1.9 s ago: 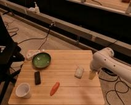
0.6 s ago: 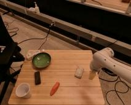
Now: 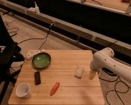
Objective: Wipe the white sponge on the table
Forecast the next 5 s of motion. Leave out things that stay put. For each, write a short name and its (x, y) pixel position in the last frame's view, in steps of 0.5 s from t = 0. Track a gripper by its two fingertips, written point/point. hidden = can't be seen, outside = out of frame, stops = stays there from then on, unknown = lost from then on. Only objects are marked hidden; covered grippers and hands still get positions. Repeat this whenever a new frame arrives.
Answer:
white sponge: (79, 73) (79, 73) (79, 73) (79, 73) (80, 72) (81, 72) (82, 72) (82, 70) (77, 70) (82, 74) (87, 73)
robot's right gripper: (90, 79)/(91, 65) (90, 78)/(89, 65) (87, 77)/(85, 64) (83, 76)/(81, 64) (80, 78)/(80, 67) (81, 75)/(80, 70) (84, 72)/(84, 71) (84, 69)/(84, 68) (77, 69)/(77, 68) (82, 74)/(82, 73) (92, 72)/(92, 72)

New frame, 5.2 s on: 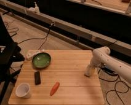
white sponge: (89, 71) (81, 70) (78, 76) (88, 76) (85, 71) (78, 72) (80, 78) (87, 76) (81, 70) (84, 73) (86, 75)
robot's right gripper: (90, 70)/(90, 69) (82, 67)/(82, 66) (80, 75)/(80, 74) (93, 76)/(93, 75) (87, 68)/(87, 67) (76, 70)/(76, 70) (82, 79)/(82, 78) (92, 72)/(92, 71) (82, 69)/(82, 68) (80, 76)/(80, 75) (89, 75)/(89, 75)

